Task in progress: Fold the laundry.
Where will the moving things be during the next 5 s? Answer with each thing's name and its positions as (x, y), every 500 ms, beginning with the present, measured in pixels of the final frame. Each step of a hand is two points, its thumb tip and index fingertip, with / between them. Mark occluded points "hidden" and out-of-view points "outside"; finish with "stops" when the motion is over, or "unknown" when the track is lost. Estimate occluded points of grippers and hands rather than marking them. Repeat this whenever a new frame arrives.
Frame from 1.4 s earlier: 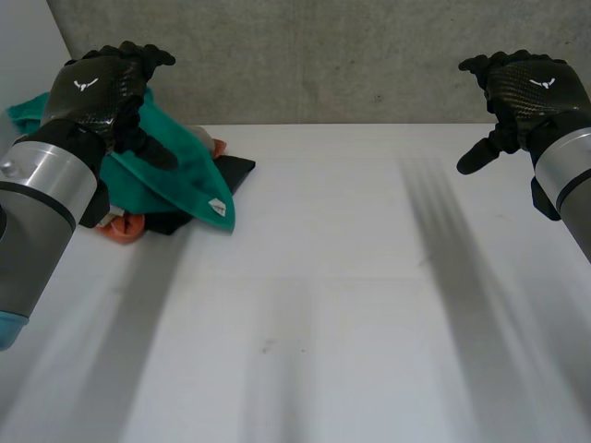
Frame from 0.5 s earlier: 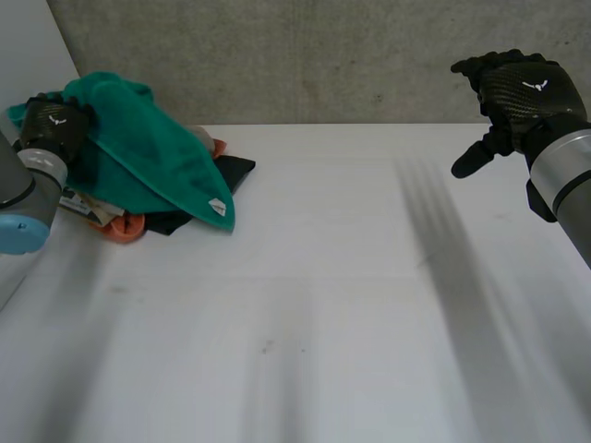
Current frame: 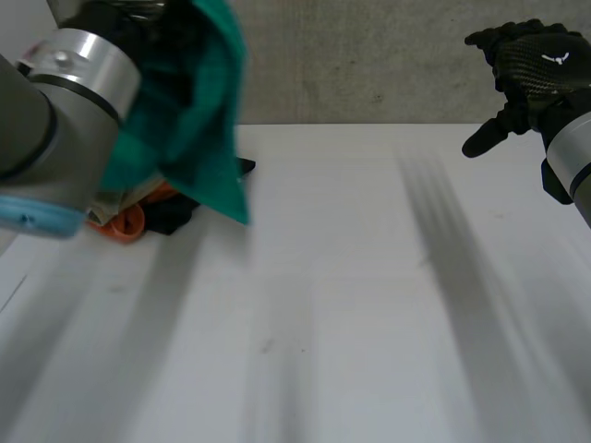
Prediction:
green towel: (175, 109) (232, 183) (288, 258) (325, 288) (360, 245) (403, 263) (344, 246) (337, 241) (330, 236) (324, 235) (323, 242)
left robot hand: (185, 100)/(199, 32) (207, 193)/(219, 127) (229, 287)/(240, 221) (243, 333)/(252, 269) (260, 315)/(263, 254) (358, 324)/(362, 269) (215, 187)/(226, 161) (205, 223)/(218, 192) (195, 259)/(210, 224) (181, 285)/(195, 244) (178, 296)/(187, 253)
right robot hand: (466, 152)/(466, 41) (446, 215)/(443, 139) (425, 279)/(419, 237) (418, 272)/(410, 253) (432, 160)/(426, 140) (417, 129)/(408, 111) (473, 203)/(464, 189) (469, 226)/(458, 210) (464, 249)/(452, 231) (461, 268)/(448, 248) (461, 268)/(448, 249)

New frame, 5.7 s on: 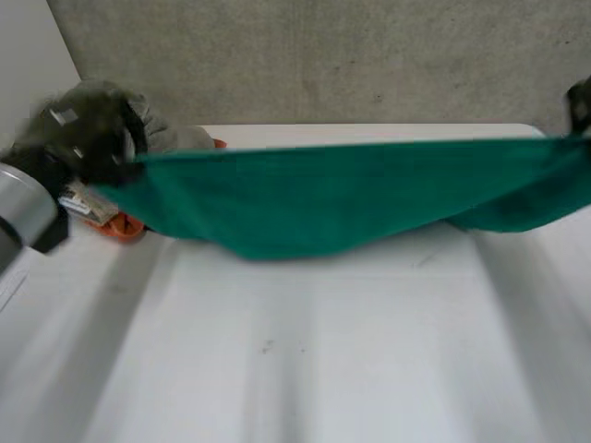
green towel: (337, 190) (343, 154) (345, 117) (344, 227) (356, 253) (359, 239) (357, 237) (350, 233) (343, 234) (336, 254) (337, 255)
left robot hand: (140, 172)/(141, 150) (128, 165)/(133, 142) outside (195, 243)/(205, 224) (206, 232)/(221, 198) (219, 207)/(238, 144) (210, 231)/(232, 151) (200, 239)/(219, 156) (192, 244)/(210, 157) (199, 233)/(218, 143) (220, 218)/(241, 122)
right robot hand: (587, 156)/(576, 135) (585, 165)/(568, 146) outside (536, 248)/(523, 233) (541, 236)/(523, 202) (513, 229)/(493, 173) (485, 267)/(460, 218) (386, 243)/(365, 211) (321, 230)/(297, 201) (387, 253)/(349, 188) (405, 239)/(381, 198)

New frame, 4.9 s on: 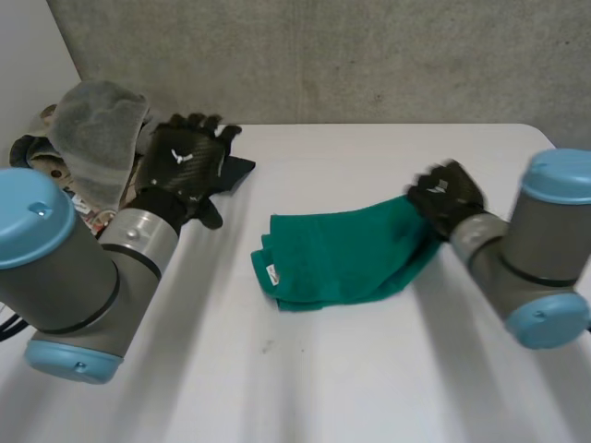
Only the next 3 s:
green towel: (344, 254) (311, 262) (312, 262) (312, 262) (322, 254) (397, 211) (534, 174)
left robot hand: (217, 225)/(239, 130) (230, 189)/(247, 88) (255, 243)/(267, 153) (293, 260)/(321, 173) (339, 231)/(405, 133) (342, 229)/(410, 129) (349, 221)/(419, 118)
right robot hand: (426, 229)/(409, 196) (322, 280)/(271, 206) (359, 274)/(322, 202) (370, 286)/(346, 213) (361, 296)/(344, 231) (440, 206)/(432, 178) (573, 172)/(576, 143)

